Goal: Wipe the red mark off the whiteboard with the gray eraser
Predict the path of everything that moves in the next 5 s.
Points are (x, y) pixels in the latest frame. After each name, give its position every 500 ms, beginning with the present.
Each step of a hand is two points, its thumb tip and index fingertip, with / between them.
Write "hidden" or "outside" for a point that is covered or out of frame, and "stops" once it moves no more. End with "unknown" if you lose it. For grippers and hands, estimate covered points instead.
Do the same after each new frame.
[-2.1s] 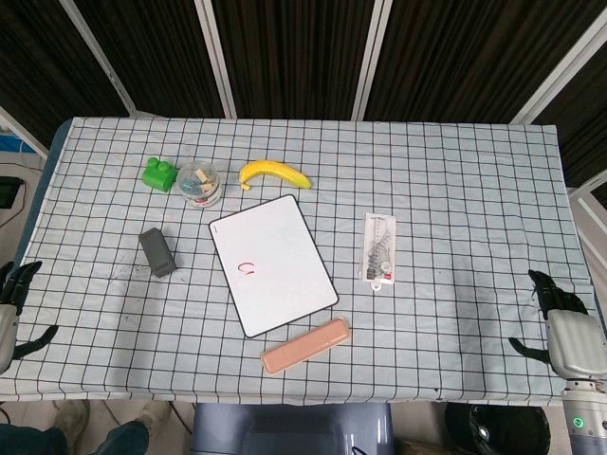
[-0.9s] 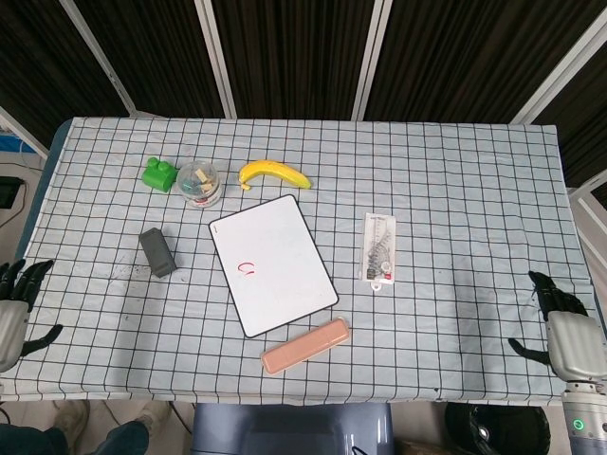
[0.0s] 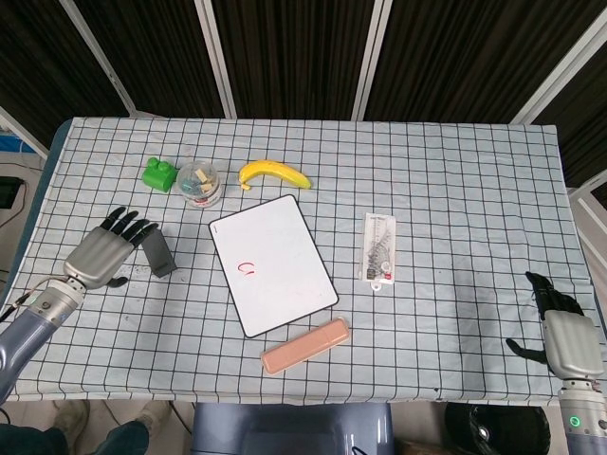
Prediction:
gray eraser: (157, 252) (157, 252) (157, 252) (157, 252) (157, 252) (158, 251) (158, 250) (170, 253) (202, 252) (236, 257) (249, 263)
left robot hand: (127, 280)/(157, 225) (138, 270)/(169, 224) (148, 272)/(174, 234) (151, 272)/(175, 239) (151, 270)/(172, 238) (152, 267)/(173, 237) (152, 266)/(173, 236) (164, 267)/(184, 237) (196, 266)/(218, 235) (229, 270)/(255, 242) (241, 275)/(269, 248)

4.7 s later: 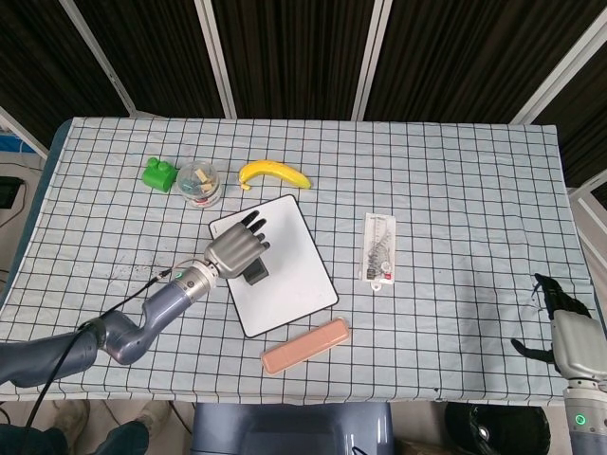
gray eraser: (248, 262) (250, 263) (248, 265) (235, 269) (241, 263) (248, 259) (239, 255) (184, 264) (163, 263) (159, 264) (158, 266)
left robot hand: (240, 274)/(267, 246) (242, 275)/(271, 250) (241, 277)/(270, 253) (227, 280)/(257, 256) (234, 274)/(265, 251) (241, 271)/(273, 248) (232, 269)/(265, 241) (177, 277)/(210, 250) (157, 276)/(187, 249) (152, 276)/(179, 248) (150, 280)/(183, 237)

